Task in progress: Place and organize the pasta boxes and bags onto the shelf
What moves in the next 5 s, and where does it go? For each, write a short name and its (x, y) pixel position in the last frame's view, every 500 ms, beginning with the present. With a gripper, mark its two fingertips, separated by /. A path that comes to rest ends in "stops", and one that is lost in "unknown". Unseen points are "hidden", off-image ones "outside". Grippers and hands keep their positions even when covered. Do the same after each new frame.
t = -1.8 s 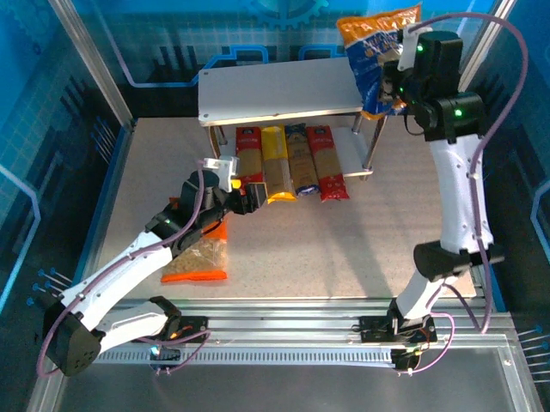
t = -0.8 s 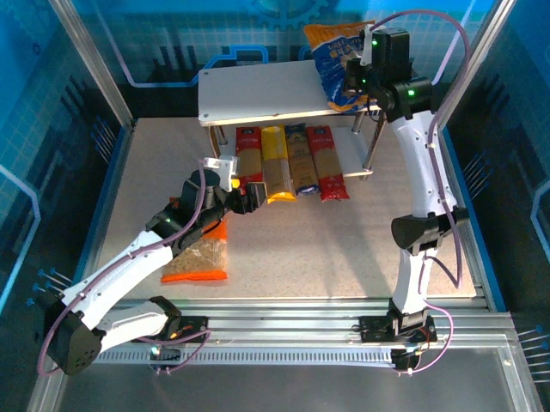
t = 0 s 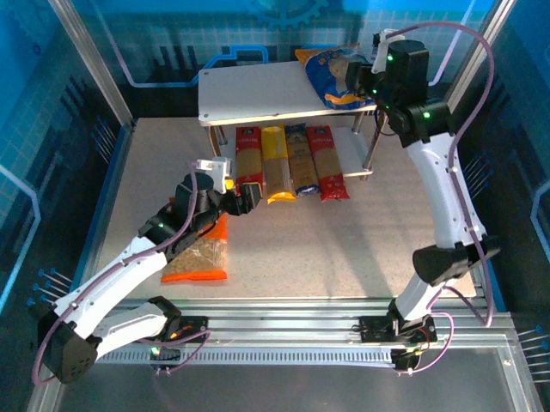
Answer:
robot's left gripper: (233, 182)/(257, 185) (221, 185)/(247, 186) (203, 196)/(231, 193) (198, 207)/(226, 203) (192, 227)/(222, 219) (199, 223)/(229, 217) (207, 208)/(237, 202) (208, 208)/(238, 203) (204, 208)/(234, 202) (182, 213)/(213, 205) (176, 236)/(208, 228)
robot's right gripper: (352, 69)/(368, 70) (346, 83)/(355, 83) (338, 104)/(355, 104) (354, 84)/(374, 84) (346, 88)/(368, 87) (362, 30)/(389, 22) (363, 43)/(388, 40) (345, 36)/(368, 32) (295, 49)/(314, 46) (306, 128)/(328, 125) (320, 159)/(344, 154)

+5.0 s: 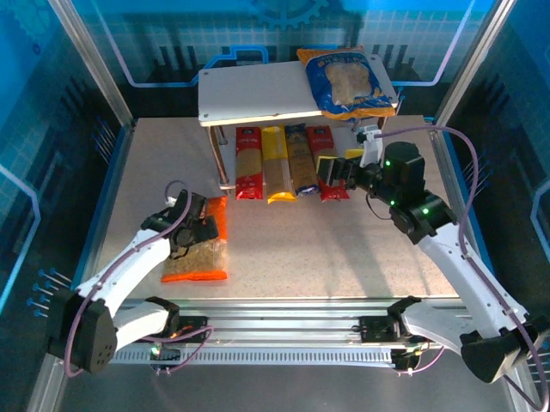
orange pasta bag: (197, 239) (197, 236) (199, 231) (196, 222) (191, 181) (195, 109) (210, 77) (236, 72) (247, 73) (243, 75) (243, 79)
robot's left gripper: (177, 237)/(208, 228) (179, 245)/(209, 237) (196, 237)/(200, 236) (191, 229)/(194, 228) (169, 182)/(173, 181) (179, 101)/(182, 101) (197, 66)/(200, 65) (230, 60)/(233, 59) (238, 64)/(241, 62) (236, 65)/(238, 63) (233, 71)/(254, 64)
robot's right gripper: (321, 159)/(345, 154) (340, 162)/(365, 159) (345, 162)/(370, 160) (346, 161)/(370, 160) (349, 163)/(374, 162) (348, 163)/(373, 163) (346, 160)/(371, 160) stops

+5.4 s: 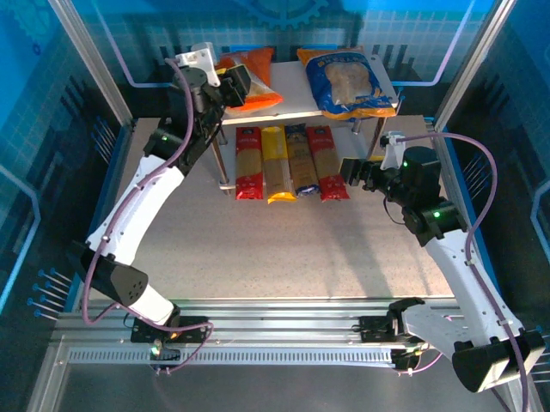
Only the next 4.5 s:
orange pasta bag: (244, 80) (243, 82) (241, 87) (238, 91) stops
robot's left gripper: (226, 72)/(241, 69) (234, 84)/(245, 84) (230, 105)/(242, 106) (223, 110)/(249, 113) (214, 90)/(240, 91) (148, 150)/(178, 143) (155, 196)/(186, 187) (174, 198)/(203, 195) (183, 190)/(211, 192) (183, 190)/(211, 191)
robot's right gripper: (345, 160)/(369, 159) (345, 161)/(370, 160) (346, 158)/(371, 158) (346, 156)/(371, 156) (339, 153)/(363, 150) (366, 157)/(392, 160) (371, 185)/(397, 191) (372, 189)/(398, 195) (372, 196)/(399, 198) (362, 197)/(391, 196)

